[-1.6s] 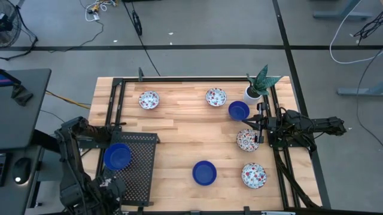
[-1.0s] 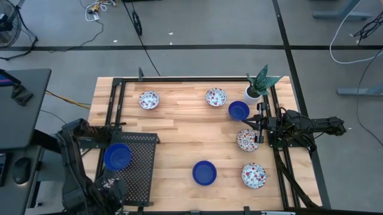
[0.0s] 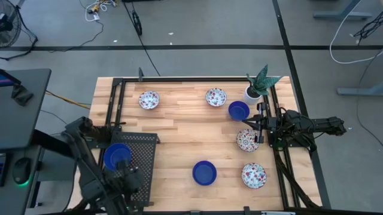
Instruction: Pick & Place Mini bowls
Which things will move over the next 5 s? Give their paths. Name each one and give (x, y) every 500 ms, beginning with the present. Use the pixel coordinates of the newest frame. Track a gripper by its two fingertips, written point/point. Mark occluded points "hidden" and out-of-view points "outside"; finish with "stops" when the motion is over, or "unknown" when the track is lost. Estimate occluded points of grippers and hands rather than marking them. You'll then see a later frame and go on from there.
robot's left gripper: (138, 182)/(139, 182) (134, 184)/(134, 184) (135, 184)/(135, 184) (135, 185)/(135, 185) (136, 183)/(137, 183) (138, 182)/(138, 183) (141, 181)/(141, 181) (151, 177)/(151, 177) (188, 161)/(188, 162) (207, 146)/(207, 146) (204, 132)/(205, 133)

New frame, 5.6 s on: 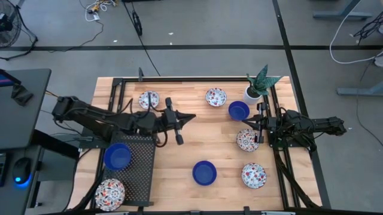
robot's left gripper: (196, 116)/(196, 116) (191, 116)/(191, 116) (191, 114)/(191, 115) (191, 114)/(191, 115) (191, 114)/(191, 115) (191, 114)/(191, 115) (193, 120)/(193, 120) (194, 117)/(195, 118) (195, 111)/(196, 111) (190, 105)/(191, 105) (186, 100)/(186, 101)

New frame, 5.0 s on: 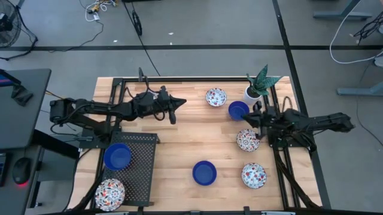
floral mini bowl with red outside: (254, 176) (254, 176) (254, 176) (254, 176) (254, 176) (254, 176) (251, 171) (247, 162) (245, 158) (226, 155) (216, 148)
robot's left gripper: (186, 100)/(186, 101) (186, 101)/(186, 102) (186, 102)/(186, 103) (185, 103)/(186, 103) (185, 103)/(186, 103) (185, 102)/(185, 103) (185, 102)/(185, 102) (185, 102)/(186, 103) (187, 107)/(187, 107) (190, 124)/(189, 131) (196, 139)/(192, 149)
robot's right gripper: (240, 115)/(240, 115) (235, 125)/(235, 124) (249, 149)/(248, 142) (250, 171)/(249, 163) (258, 196)/(255, 189) (256, 193)/(255, 188) (254, 187)/(253, 185) (249, 175)/(248, 172) (247, 170)/(247, 168) (228, 166)/(228, 165) (211, 153)/(211, 153)

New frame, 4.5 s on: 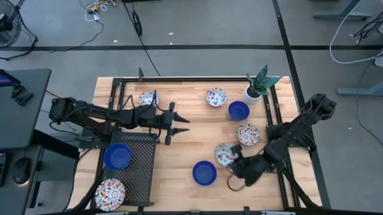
floral mini bowl with red outside: (226, 155) (216, 148) (207, 141) (202, 139) (201, 140) (200, 143) (194, 144) (177, 150) (163, 162) (149, 174) (142, 178)
robot's left gripper: (190, 124)/(189, 131) (196, 139)/(192, 149) (199, 139)/(196, 147) (197, 143)/(195, 147) (197, 141)/(193, 148) (193, 151)/(193, 152) (192, 154)/(192, 154) (175, 166)/(175, 166) (155, 179)/(155, 180) (151, 187)/(151, 188) (147, 188)/(147, 189)
robot's right gripper: (228, 166)/(228, 165) (211, 153)/(211, 153) (210, 147)/(210, 147) (208, 150)/(208, 149) (207, 149)/(207, 149) (205, 150)/(205, 149) (211, 148)/(208, 143) (214, 147)/(213, 144) (211, 143)/(210, 142) stops

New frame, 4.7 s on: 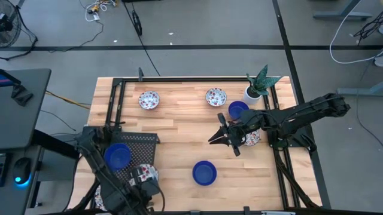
robot's left gripper: (150, 189)/(150, 190) (147, 187)/(147, 188) (144, 189)/(145, 192) (144, 185)/(147, 193) (145, 178)/(148, 186) (188, 151)/(188, 154) (204, 143)/(204, 146) (199, 164)/(193, 172) (195, 172)/(189, 177) (198, 167)/(192, 173) (202, 156)/(199, 163)
robot's right gripper: (210, 143)/(209, 141) (210, 143)/(209, 141) (210, 143)/(209, 141) (210, 143)/(209, 141) (210, 144)/(209, 142) (216, 148)/(215, 146) (233, 146)/(233, 146) (234, 148)/(234, 147) (231, 149)/(231, 148) (226, 161)/(226, 160) (220, 180)/(216, 175)

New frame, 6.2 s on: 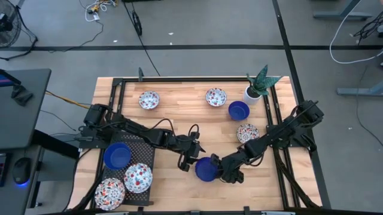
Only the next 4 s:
dark blue mini bowl: (207, 170) (208, 165) (209, 160) (209, 156) (202, 144) (176, 140) (143, 145) (122, 151) (117, 152)
robot's left gripper: (205, 152)/(203, 161) (208, 155)/(203, 166) (207, 158)/(203, 165) (203, 166)/(203, 166) (202, 156)/(202, 157) (169, 148)/(169, 149) (148, 159)/(148, 159) (125, 161)/(125, 161) (124, 159)/(124, 160)
robot's right gripper: (217, 177)/(216, 177) (220, 168)/(220, 168) (216, 164)/(216, 164) (214, 163)/(213, 161) (226, 162)/(224, 158) (225, 162)/(224, 160) stops

